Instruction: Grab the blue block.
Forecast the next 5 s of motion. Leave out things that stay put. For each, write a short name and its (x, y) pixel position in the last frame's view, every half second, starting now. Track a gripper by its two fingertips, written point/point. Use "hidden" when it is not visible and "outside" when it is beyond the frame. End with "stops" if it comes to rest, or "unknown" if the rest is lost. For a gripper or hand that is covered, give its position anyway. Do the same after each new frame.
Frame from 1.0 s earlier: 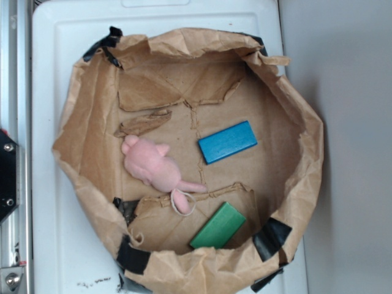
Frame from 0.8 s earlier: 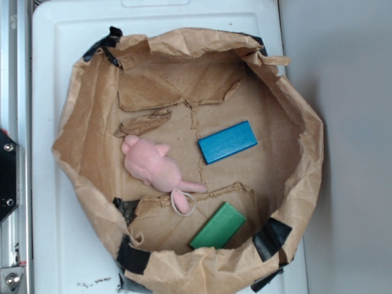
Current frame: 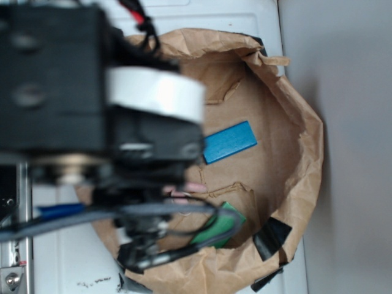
blue block: (227, 142) (227, 142) (227, 142) hidden (227, 142) (227, 141) (227, 139) (226, 138) (225, 136) (226, 137) (224, 129)
black robot gripper: (132, 217)/(119, 142) (155, 210)/(144, 140) (176, 206)/(163, 138) (219, 186)/(207, 124) (228, 168)/(216, 112) (227, 164)/(215, 116) (228, 160)/(216, 119) (230, 157)/(217, 121) (232, 151)/(217, 125) (234, 152)/(218, 125) (232, 146)/(211, 115)

